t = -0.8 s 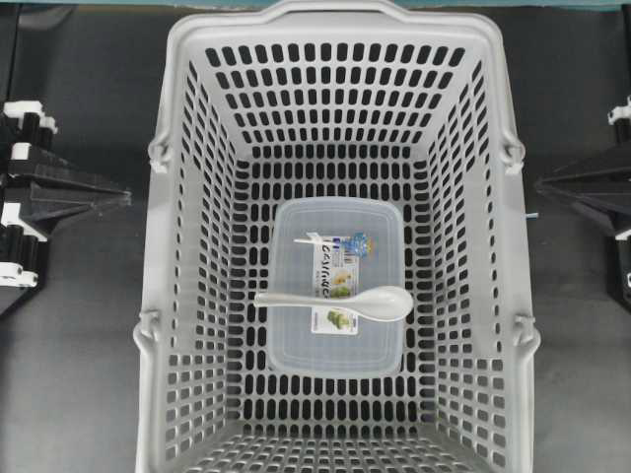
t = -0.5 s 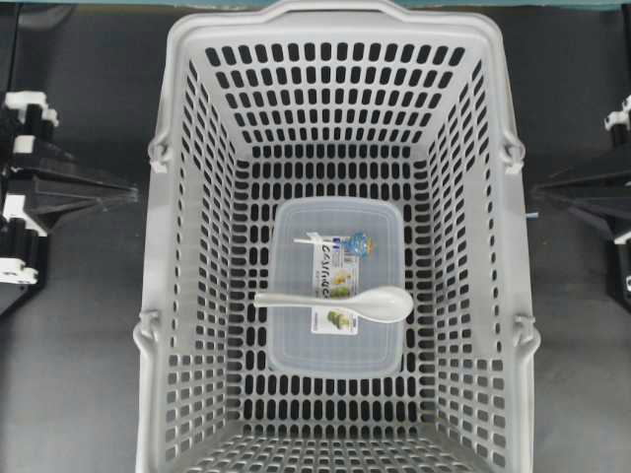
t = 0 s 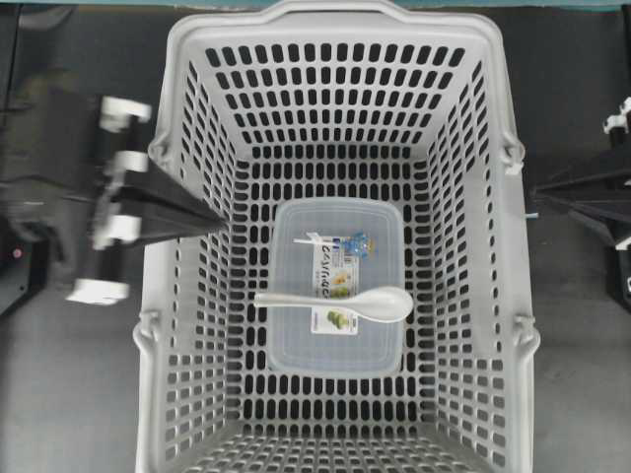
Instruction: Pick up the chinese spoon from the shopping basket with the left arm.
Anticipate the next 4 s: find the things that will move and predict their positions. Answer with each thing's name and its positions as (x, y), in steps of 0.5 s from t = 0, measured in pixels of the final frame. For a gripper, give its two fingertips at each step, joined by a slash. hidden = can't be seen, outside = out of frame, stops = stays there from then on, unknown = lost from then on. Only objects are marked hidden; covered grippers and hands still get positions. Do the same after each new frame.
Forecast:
white chinese spoon: (342, 304) (342, 304) (342, 304) (341, 304) (349, 300) (361, 292) stops
robot's left gripper: (234, 225)/(233, 233) (311, 256)/(308, 289) (343, 276)/(340, 339) (330, 302)/(329, 319) (335, 291)/(334, 307) (353, 273)/(353, 292) stops
robot's right gripper: (560, 195)/(558, 171) (577, 217)/(569, 139) (586, 213)/(578, 134) (587, 213)/(580, 134) (600, 211)/(592, 131) stops

